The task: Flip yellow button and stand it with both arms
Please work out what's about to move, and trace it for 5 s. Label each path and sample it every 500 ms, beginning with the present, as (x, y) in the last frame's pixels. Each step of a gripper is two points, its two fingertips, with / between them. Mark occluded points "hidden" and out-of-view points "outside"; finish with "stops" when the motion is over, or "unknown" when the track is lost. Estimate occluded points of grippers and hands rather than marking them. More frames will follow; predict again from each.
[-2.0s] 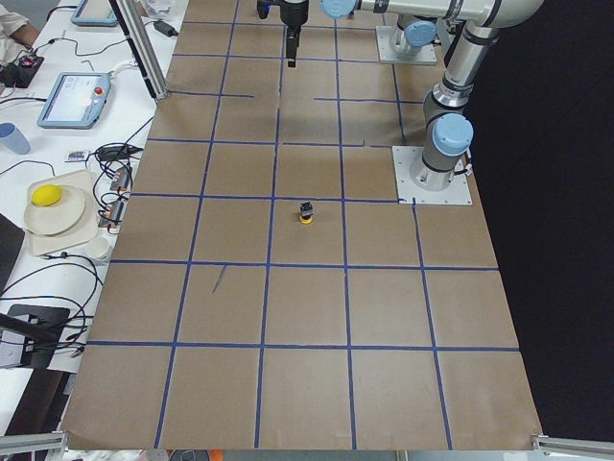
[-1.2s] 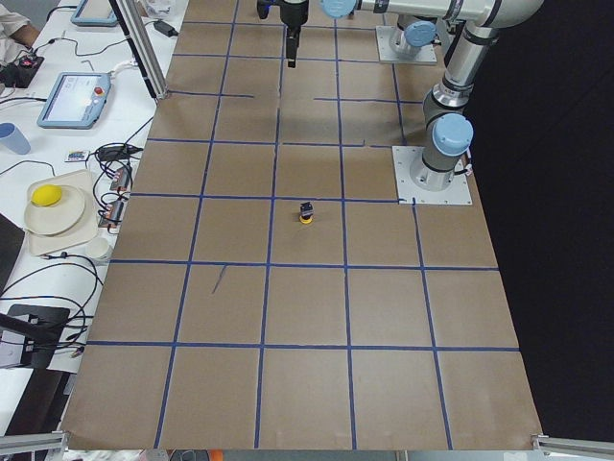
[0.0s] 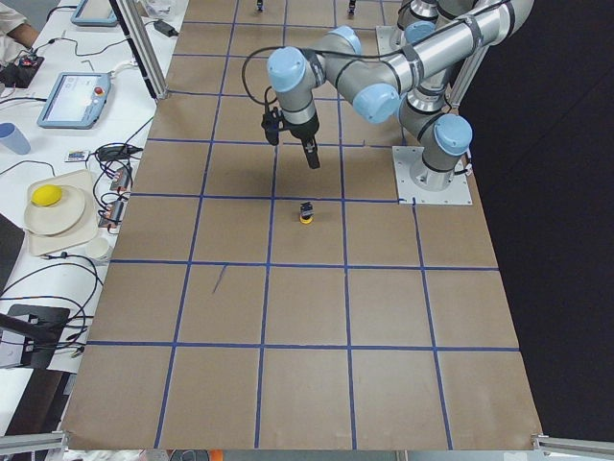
yellow push button with black body: (306, 212) (306, 212) (306, 212) hidden hidden hidden (273, 56) (278, 22) (289, 12) (302, 12) (304, 9)
robot's left gripper: (318, 193)/(311, 169) (307, 221)/(301, 197) (311, 222)/(304, 199) (311, 214)/(308, 204) (300, 191)/(298, 182) (284, 133)/(284, 123) (278, 64)/(279, 54) (283, 28)/(284, 19) (297, 24)/(300, 16) (306, 23)/(309, 16) (306, 19)/(309, 12)

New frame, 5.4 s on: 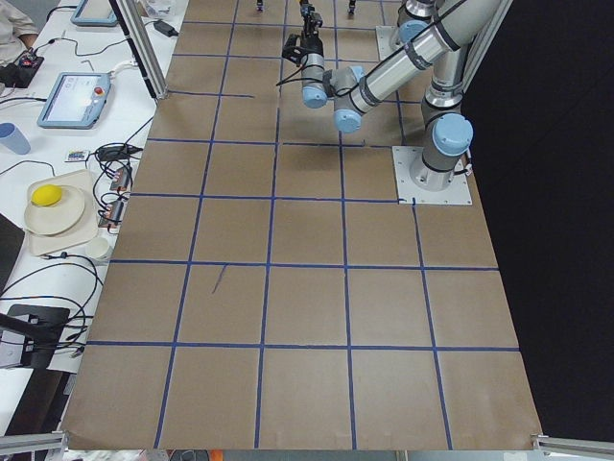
robot's left gripper: (307, 14)/(311, 7) (308, 12)/(311, 5) (306, 9)/(310, 2) (305, 8)/(309, 1) (306, 8)/(309, 1) (306, 8)/(309, 1) (304, 12)/outside (300, 22)/outside (282, 36)/(286, 7) (294, 59)/(292, 36) (301, 63)/(298, 43)

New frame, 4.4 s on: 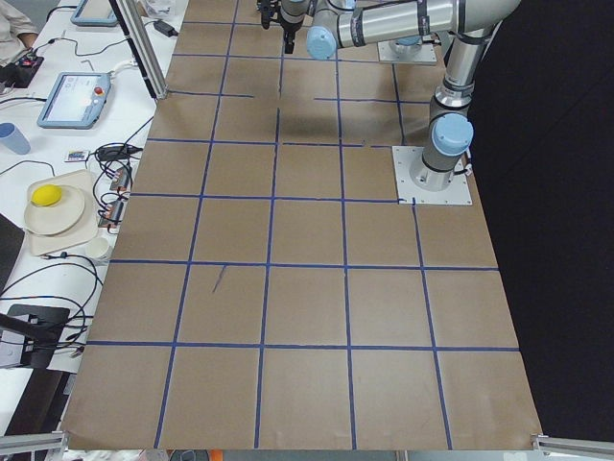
robot's left gripper: (289, 55)/(289, 31) (302, 61)/(299, 41) (300, 69)/(298, 49) (298, 73)/(298, 54) stops
robot's right gripper: outside outside outside outside outside (307, 1)/outside (305, 2)/outside outside outside outside outside

